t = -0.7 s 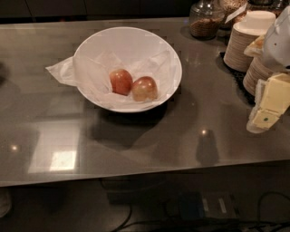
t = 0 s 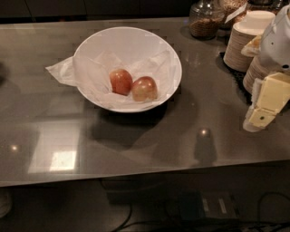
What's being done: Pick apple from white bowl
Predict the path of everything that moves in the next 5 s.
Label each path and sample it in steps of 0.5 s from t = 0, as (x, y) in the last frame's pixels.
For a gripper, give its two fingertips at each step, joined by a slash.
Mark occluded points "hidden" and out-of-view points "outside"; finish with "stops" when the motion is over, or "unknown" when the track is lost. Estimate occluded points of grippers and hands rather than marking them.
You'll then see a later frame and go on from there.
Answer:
robot gripper: (250, 128)/(243, 52) (224, 115)/(220, 43) (198, 101)/(196, 35) (195, 101)/(193, 35) (183, 99)/(183, 38) (170, 94)/(171, 43) (162, 87)/(162, 53) (152, 92)/(152, 59) (146, 97)/(146, 67) (142, 102)/(142, 74) (141, 101)/(141, 76)

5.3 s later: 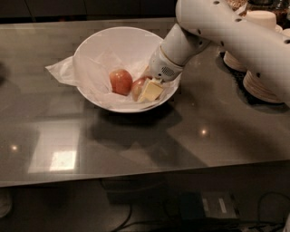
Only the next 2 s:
red-yellow apple: (144, 89) (146, 88) (153, 78) (163, 64) (173, 49)
robot gripper: (140, 101)/(141, 78) (142, 100)/(143, 78) (149, 92)/(150, 68) (158, 79)/(159, 53) (168, 67)/(169, 37)

